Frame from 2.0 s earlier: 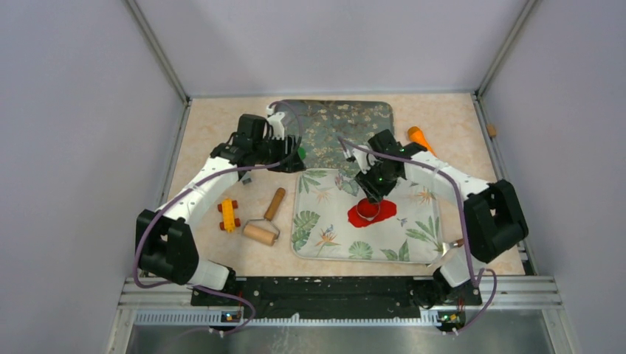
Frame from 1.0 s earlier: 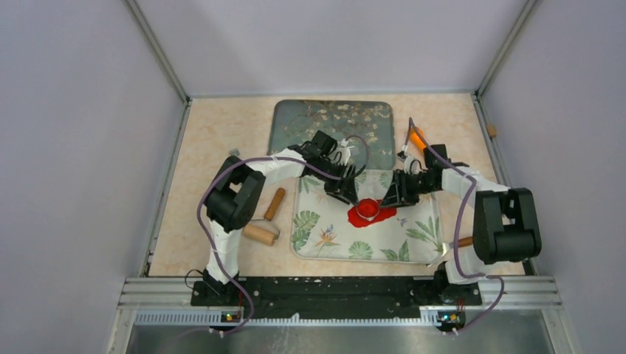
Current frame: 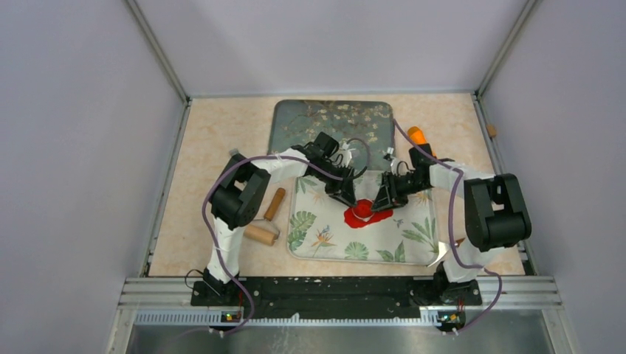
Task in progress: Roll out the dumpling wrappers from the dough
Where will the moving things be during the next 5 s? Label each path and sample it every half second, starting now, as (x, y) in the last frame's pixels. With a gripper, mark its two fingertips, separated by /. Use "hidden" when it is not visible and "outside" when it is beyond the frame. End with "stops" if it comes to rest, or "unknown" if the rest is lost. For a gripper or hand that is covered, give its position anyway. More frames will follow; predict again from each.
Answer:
robot's left gripper: (354, 206)/(357, 206) (353, 211)/(353, 211) (352, 212)/(352, 212) (348, 205)/(353, 209) (354, 190)/(357, 194) (353, 201)/(356, 204) (356, 205)/(358, 207) (357, 206)/(358, 207) (357, 207)/(358, 207) (361, 207)/(361, 207) (367, 208)/(367, 209)
robot's right gripper: (371, 209)/(375, 210) (370, 214)/(372, 214) (369, 216)/(371, 217) (369, 198)/(376, 198) (366, 200)/(366, 194) (364, 220)/(361, 214) (365, 223)/(362, 219) (364, 224)/(364, 223) (363, 224)/(362, 224) (359, 226)/(359, 225) (354, 225)/(354, 224)

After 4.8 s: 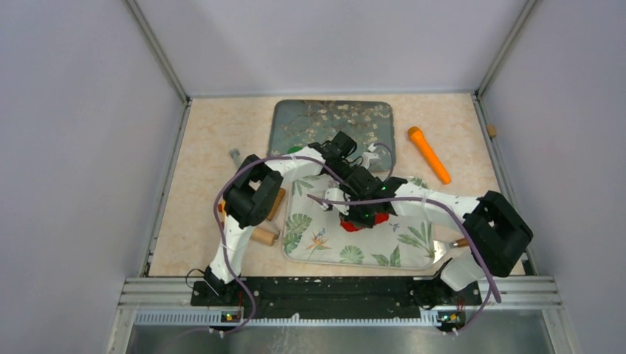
metal ring cutter: hidden hidden (357, 209) (381, 197) (435, 197) (449, 211) stops
robot's left gripper: (365, 207)/(366, 208) (367, 208)/(367, 209) (360, 194)/(366, 199) (324, 152)/(338, 159) (308, 159)/(325, 168) (305, 179)/(321, 188) (294, 171)/(312, 179) (287, 173)/(305, 181) stops
robot's right gripper: (355, 225)/(355, 225) (354, 225)/(354, 224) (353, 221)/(353, 220) (368, 195)/(369, 195) (437, 201)/(438, 201) (428, 200)/(443, 187) (373, 211)/(374, 190) (380, 225)/(378, 201) (379, 217)/(379, 211) (368, 214)/(368, 210) (382, 234)/(382, 216)

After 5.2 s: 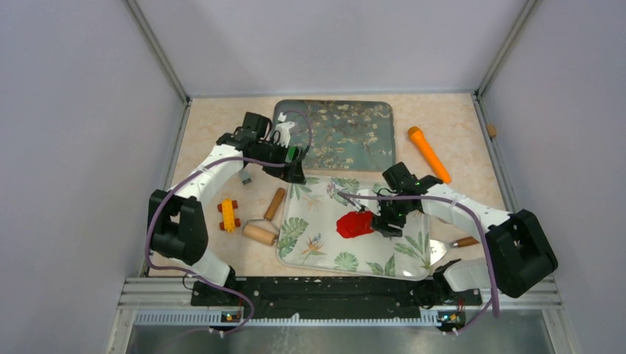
red dough sheet: (359, 224) (359, 224) (358, 224) (352, 222) (337, 218) (303, 194) (300, 191) (303, 192) stops
robot's left gripper: (288, 175)/(305, 182) (288, 175)/(305, 182) (289, 180)/(305, 187) (290, 182)/(306, 188) (287, 184)/(303, 188) (272, 183)/(289, 184) (277, 184)/(293, 182) (274, 170)/(291, 170) (299, 163)/(313, 171) stops
robot's right gripper: (384, 234)/(384, 216) (381, 227)/(381, 217) (378, 222)/(378, 220) (356, 219)/(356, 217) (335, 214)/(334, 212) (310, 191)/(309, 184) (317, 212)/(313, 190) (370, 176)/(377, 161) (453, 238)/(457, 220) (459, 259)/(455, 241) (468, 247)/(467, 244)

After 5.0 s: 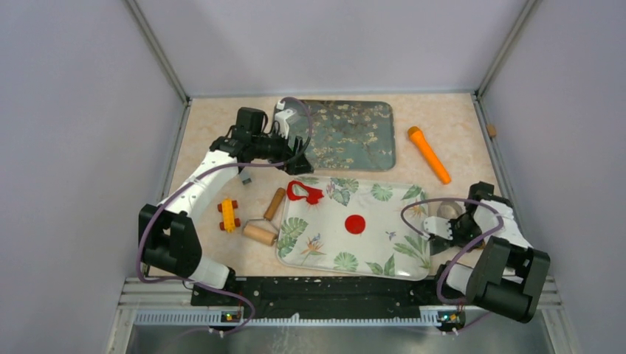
metal scraper with wooden handle: (456, 243) (464, 243) (427, 202) (403, 177) (383, 159) (371, 151) (363, 150) (355, 150) (352, 150) (349, 151) (353, 164)
robot's left gripper: (300, 161)/(313, 169) (315, 164)/(328, 172) (347, 150)/(359, 156) (362, 152)/(371, 153) (366, 149)/(366, 149) (343, 143)/(343, 143) (343, 146)/(343, 146) (340, 143)/(340, 143) (338, 142)/(338, 142) (336, 151)/(337, 141) (310, 132)/(321, 144)
robot's right gripper: (468, 247)/(468, 244) (487, 243)/(486, 238) (441, 205)/(441, 200) (396, 174)/(398, 169) (386, 163)/(388, 159) (381, 158)/(393, 149) (372, 158)/(376, 159) (370, 169)/(374, 171) (369, 162)/(371, 164) (369, 161)/(370, 162) (373, 175)/(375, 177)

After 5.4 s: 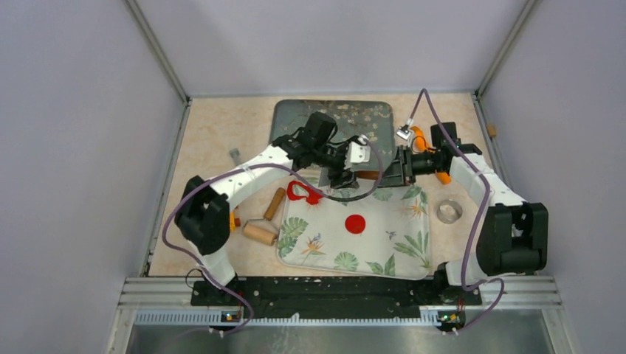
metal scraper with wooden handle: (356, 176) (357, 176) (358, 176) (359, 177) (367, 182) (403, 201) (404, 206) (403, 210) (396, 214) (393, 214) (390, 213)
robot's left gripper: (361, 164)/(359, 187) (366, 179)/(365, 185) (367, 181)/(367, 187) (370, 183)/(370, 188) (366, 177)/(368, 192) (309, 189)/(319, 195) (298, 198)/(307, 203) (291, 198)/(300, 202) (289, 192)/(298, 196) (288, 191)/(298, 195) (281, 196)/(288, 199)
robot's right gripper: (375, 184)/(377, 185) (372, 175)/(380, 180) (371, 172)/(376, 175) (370, 173)/(374, 176) (381, 177)/(384, 178) (419, 196)/(421, 196) (421, 209)/(422, 208) (417, 208)/(417, 209) (411, 213)/(411, 214) (408, 214)/(408, 214) (406, 211)/(406, 211)

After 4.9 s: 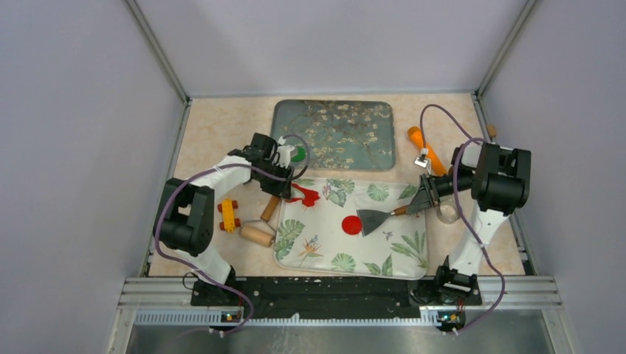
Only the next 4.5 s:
round red dough wrapper: (351, 225) (351, 225) (351, 225) (351, 225) (351, 225) (346, 221) (344, 196) (333, 174) (323, 168) (321, 164)
metal scraper with wooden handle: (390, 213) (389, 212) (386, 213) (383, 212) (381, 210) (375, 209) (371, 187) (363, 166) (353, 159) (350, 155)
robot's left gripper: (283, 196)/(290, 199) (285, 200)/(292, 202) (286, 204)/(287, 205) (286, 204)/(287, 205) (285, 204)/(287, 205) (285, 205)/(286, 205) (287, 197)/(289, 198) (276, 189)/(283, 192) (272, 189)/(279, 193) (268, 194)/(275, 198)
robot's right gripper: (406, 213)/(406, 212) (405, 210)/(406, 210) (402, 211)/(402, 211) (398, 210)/(398, 209) (396, 207)/(395, 207) (392, 204)/(391, 204) (390, 186)/(389, 186) (379, 161)/(378, 161) (366, 155)/(365, 156) (363, 152)/(362, 152)

